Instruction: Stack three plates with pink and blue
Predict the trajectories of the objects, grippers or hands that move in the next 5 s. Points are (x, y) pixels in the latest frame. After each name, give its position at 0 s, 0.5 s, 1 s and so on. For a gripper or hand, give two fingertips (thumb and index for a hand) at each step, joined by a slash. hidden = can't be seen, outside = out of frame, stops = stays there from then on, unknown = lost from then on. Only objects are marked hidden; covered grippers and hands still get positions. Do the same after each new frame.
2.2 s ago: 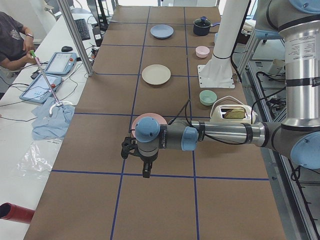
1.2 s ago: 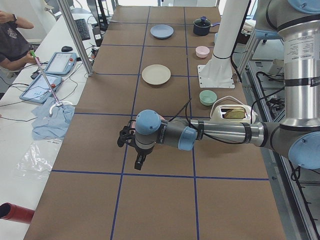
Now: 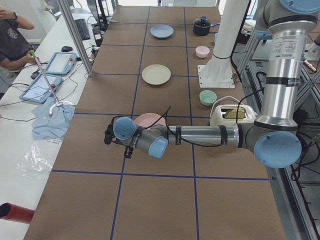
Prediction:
pink plate: (150, 128) (150, 128) (150, 128) (150, 128) (149, 126) (147, 113) (146, 100) (145, 88) (144, 75) (147, 74) (149, 73)
hand on the left: (33, 54)/(38, 59) (33, 54)/(38, 59) (32, 54)/(38, 59) (31, 51)/(35, 55) (30, 49)/(33, 52) outside outside outside outside outside outside
hand on the right: (1, 10)/(0, 13) (2, 6)/(1, 6) (3, 2)/(1, 1) outside outside outside outside outside outside outside outside
robot's left gripper: (131, 153)/(135, 136) (143, 153)/(144, 137) (149, 148)/(150, 136) (151, 146)/(152, 138) (152, 145)/(153, 141) (152, 140)/(152, 139) (147, 123)/(147, 123) (142, 99)/(142, 98) (149, 87)/(149, 87) (153, 82)/(153, 81) (155, 81)/(154, 81)
robot's right gripper: (159, 2)/outside (160, 2)/outside (160, 2)/outside (159, 2)/outside (159, 2)/outside (158, 2)/outside (157, 5)/(157, 2) (157, 16)/(157, 13) (160, 23)/(160, 20) (162, 25)/(162, 22) (163, 26)/(163, 24)

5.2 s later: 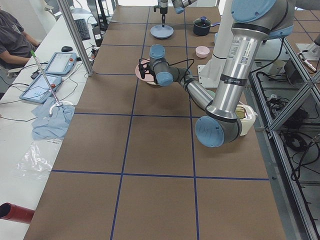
blue plate: (162, 31) (164, 32) (163, 28) (161, 24) (158, 23) (154, 31) (149, 40) (153, 53) (156, 66) (156, 69) (156, 71)
robot's left gripper: (155, 82)/(155, 81) (159, 81)/(159, 80) (160, 80)/(160, 80) (160, 83)/(159, 80) (161, 82)/(158, 74) (157, 84)/(156, 73) (151, 92)/(151, 81) (149, 96)/(150, 85) (147, 104)/(149, 94) (147, 108)/(150, 97) (147, 115)/(150, 104)
robot's right gripper: (163, 26)/(163, 25) (164, 25)/(164, 25) (162, 20)/(162, 20) (161, 18)/(160, 18) (158, 17)/(158, 17) (153, 21)/(153, 21) (152, 34)/(152, 34) (154, 48)/(154, 48) (159, 58)/(159, 57) (159, 61)/(159, 61) (156, 59)/(156, 57)

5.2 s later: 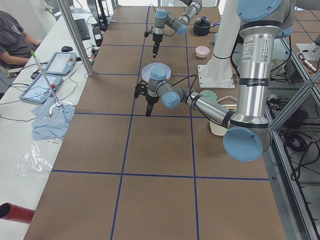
robot's left gripper: (148, 116)/(151, 105) (142, 124)/(148, 113) (130, 145)/(141, 134) (125, 170)/(139, 159) (127, 174)/(140, 162) (132, 179)/(144, 165) (143, 175)/(151, 159) (144, 172)/(152, 156) stops
robot's right gripper: (154, 56)/(155, 52) (153, 42)/(153, 36) (154, 25)/(152, 19) (156, 13)/(154, 8) (159, 10)/(157, 5) (162, 8)/(161, 3) (165, 6)/(165, 2) (165, 3)/(165, 0) (164, 1)/outside stops

